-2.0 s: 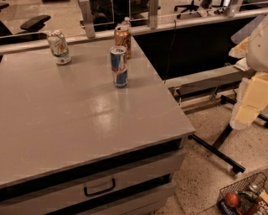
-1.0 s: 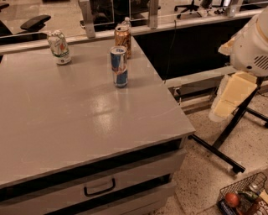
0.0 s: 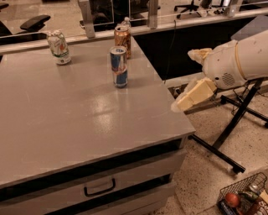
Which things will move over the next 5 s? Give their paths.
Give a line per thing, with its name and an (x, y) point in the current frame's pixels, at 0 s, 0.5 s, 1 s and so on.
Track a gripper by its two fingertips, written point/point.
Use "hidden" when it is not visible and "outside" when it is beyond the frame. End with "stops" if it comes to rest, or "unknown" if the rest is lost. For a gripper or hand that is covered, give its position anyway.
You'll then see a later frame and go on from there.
blue and silver Red Bull can: (119, 67) (119, 67) (119, 67) (119, 67) (119, 67) (119, 67) (119, 67) (119, 67) (117, 68) (116, 65) (114, 63)
robot gripper: (174, 108)/(189, 53) (167, 107)/(181, 50) (163, 106)/(179, 52) (145, 98)/(168, 52) (132, 91)/(158, 52) (121, 86)/(148, 51) (111, 82)/(137, 48) (104, 75)/(122, 51) (103, 69)/(111, 56) (102, 68)/(110, 54) (100, 67)/(107, 50)

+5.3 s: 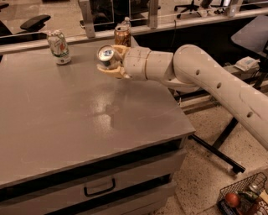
blue and silver Red Bull can: (112, 61) (113, 57) (115, 47) (112, 41) (113, 45) (114, 61) (112, 65) (104, 71) (97, 77) (91, 83) (88, 89)
robot gripper: (98, 67)/(105, 48) (101, 67)/(102, 46) (104, 62)/(100, 41) (104, 56)/(95, 37) (111, 63)/(95, 45) (116, 80)/(97, 65) (115, 84)/(94, 67) (109, 88)/(88, 74) (104, 91)/(81, 81) (99, 96)/(76, 88) (95, 104)/(72, 94)

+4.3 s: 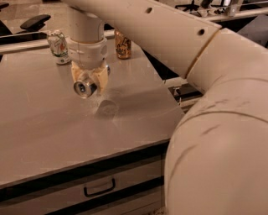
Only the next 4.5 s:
blue and silver Red Bull can: (92, 81) (89, 87) (87, 91) (88, 95) (90, 99) (93, 104) (94, 104) (94, 104) (95, 104) (96, 103)
robot gripper: (100, 94)/(77, 86) (97, 101)/(74, 92) (94, 107)/(71, 97) (97, 110)/(73, 100) (106, 112)/(71, 102) (117, 112)/(64, 100) (121, 112)/(60, 97) (124, 114)/(63, 95) (141, 122)/(88, 88) (164, 134)/(123, 80)

